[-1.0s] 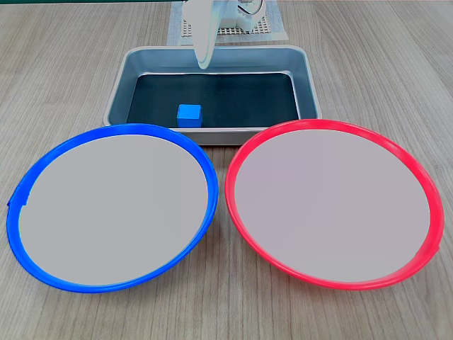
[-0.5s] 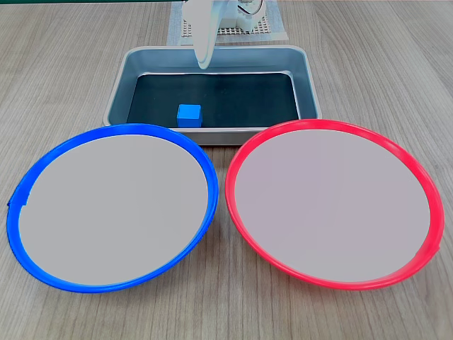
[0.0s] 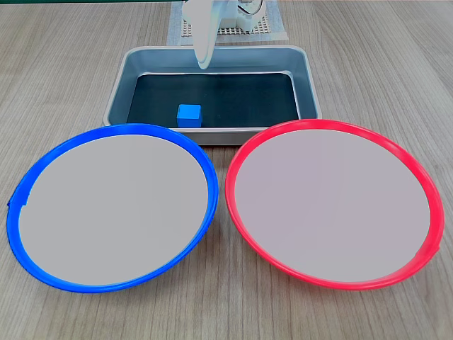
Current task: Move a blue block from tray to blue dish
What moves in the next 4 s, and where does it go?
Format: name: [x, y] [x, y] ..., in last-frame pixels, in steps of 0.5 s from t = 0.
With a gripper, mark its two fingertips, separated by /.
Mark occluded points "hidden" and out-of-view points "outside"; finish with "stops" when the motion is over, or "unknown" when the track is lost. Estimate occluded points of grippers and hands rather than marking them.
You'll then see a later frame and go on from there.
blue block: [189, 116] [189, 116] [189, 116] [189, 116] [184, 107] [154, 110] [135, 235] [128, 232] [122, 229]
white robot gripper: [201, 62]/[204, 67] [195, 58]/[197, 63] [159, 57]/[162, 53] [183, 118]/[185, 89] [184, 117]/[185, 101] [147, 113]/[152, 98] [115, 196]/[125, 175] [164, 130]/[170, 122] [213, 63]/[215, 69]

